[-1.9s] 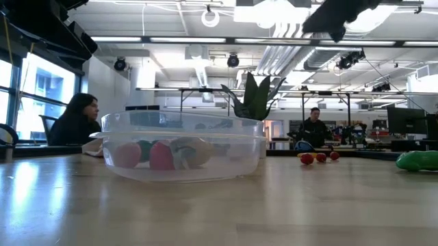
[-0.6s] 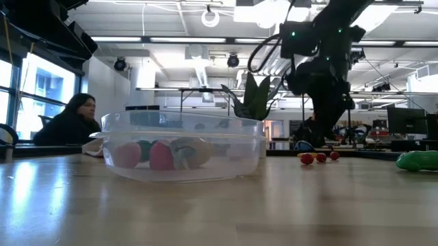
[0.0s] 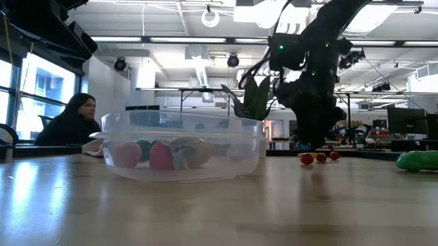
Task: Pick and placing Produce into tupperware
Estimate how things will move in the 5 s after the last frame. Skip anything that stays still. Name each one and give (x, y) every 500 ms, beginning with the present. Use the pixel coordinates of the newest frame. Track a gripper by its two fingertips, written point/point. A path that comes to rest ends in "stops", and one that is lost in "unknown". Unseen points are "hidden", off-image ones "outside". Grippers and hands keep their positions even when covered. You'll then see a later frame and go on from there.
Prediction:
red cherry: (307, 159) (307, 159) (307, 159) (308, 159) (310, 159) (311, 159) (312, 159) (313, 159) (313, 159) (313, 159) (261, 87)
robot's right gripper: (302, 145)/(312, 148) (299, 147)/(313, 150) (296, 162)/(311, 165) (301, 164)/(315, 166) (305, 165)/(316, 166) (308, 166)/(319, 167) (309, 166)/(319, 167) (308, 166)/(317, 167) (309, 166)/(316, 167) (307, 161)/(313, 162) (257, 85)/(260, 90)

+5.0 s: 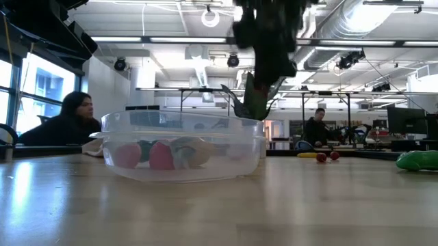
red cherry: (261, 87) (240, 62) (213, 103) (203, 143) (207, 145) (210, 154) (211, 159) stops
robot's right gripper: (257, 85)/(260, 90) (240, 42)/(237, 50) (213, 111)/(210, 114) (208, 141)/(206, 142) (213, 147)/(210, 148) (213, 147)/(209, 149) (212, 120)/(208, 123) (238, 42)/(233, 48) (265, 105)/(259, 104) (262, 117)/(257, 118) (262, 146)/(254, 146)

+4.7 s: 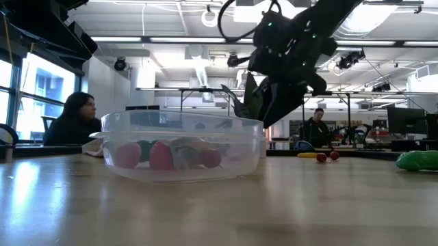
robot's right gripper: (262, 128)/(256, 128) (262, 151)/(253, 151) (259, 163)/(251, 160) (237, 144)/(232, 142) (231, 153)/(227, 152) (239, 159)/(235, 158) (239, 161)/(236, 160) (235, 161)/(232, 160) stops

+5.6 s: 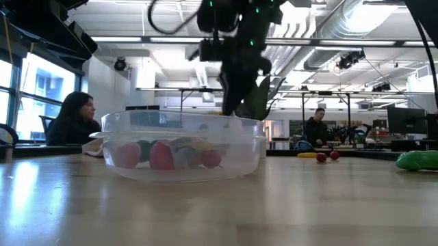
yellow toy banana: (220, 114) (198, 110) (175, 107) (179, 141) (185, 152) (191, 162) stops
robot's right gripper: (225, 115)/(225, 115) (194, 69)/(193, 70) (199, 115)/(198, 115) (200, 141)/(199, 141) (199, 141)/(198, 142) (202, 142)/(198, 143) (195, 72)/(192, 75) (185, 71)/(183, 75) (197, 105)/(194, 109) (212, 122)/(210, 125) (194, 121)/(192, 122)

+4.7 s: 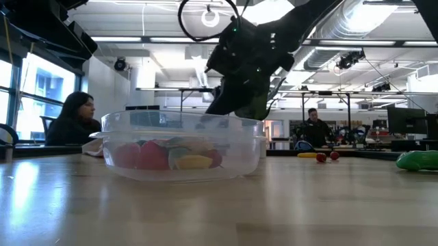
robot's right gripper: (204, 119)/(202, 120) (190, 128)/(188, 130) (185, 141)/(184, 141) (180, 149)/(179, 148) (178, 150)/(178, 150) (174, 159)/(175, 157) (176, 160)/(176, 159) (176, 160)/(176, 159) (175, 159)/(176, 158) (175, 136)/(175, 135) (184, 74)/(182, 76)

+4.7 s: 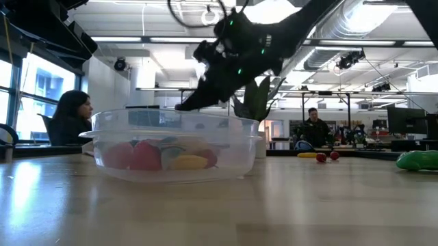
dark red cherry: (180, 109) (183, 101) (186, 100) (190, 126) (193, 144) (195, 149) (220, 163) (211, 163) stops
robot's left gripper: (88, 50)/(80, 44) (88, 50)/(80, 44) (88, 50)/(80, 44) (88, 50)/(80, 44) (88, 50)/(80, 44) (88, 50)/(80, 44) (88, 50)/(80, 44) (88, 50)/(80, 44) (88, 50)/(80, 44) (88, 50)/(80, 44) (80, 60)/(71, 56)
robot's right gripper: (178, 108)/(178, 108) (185, 75)/(182, 78) (187, 113)/(182, 115) (195, 144)/(191, 145) (196, 145)/(191, 145) (196, 145)/(191, 145) (196, 142)/(190, 142) (204, 85)/(198, 89) (242, 39)/(239, 42) (299, 67)/(299, 70) (310, 76)/(310, 80)

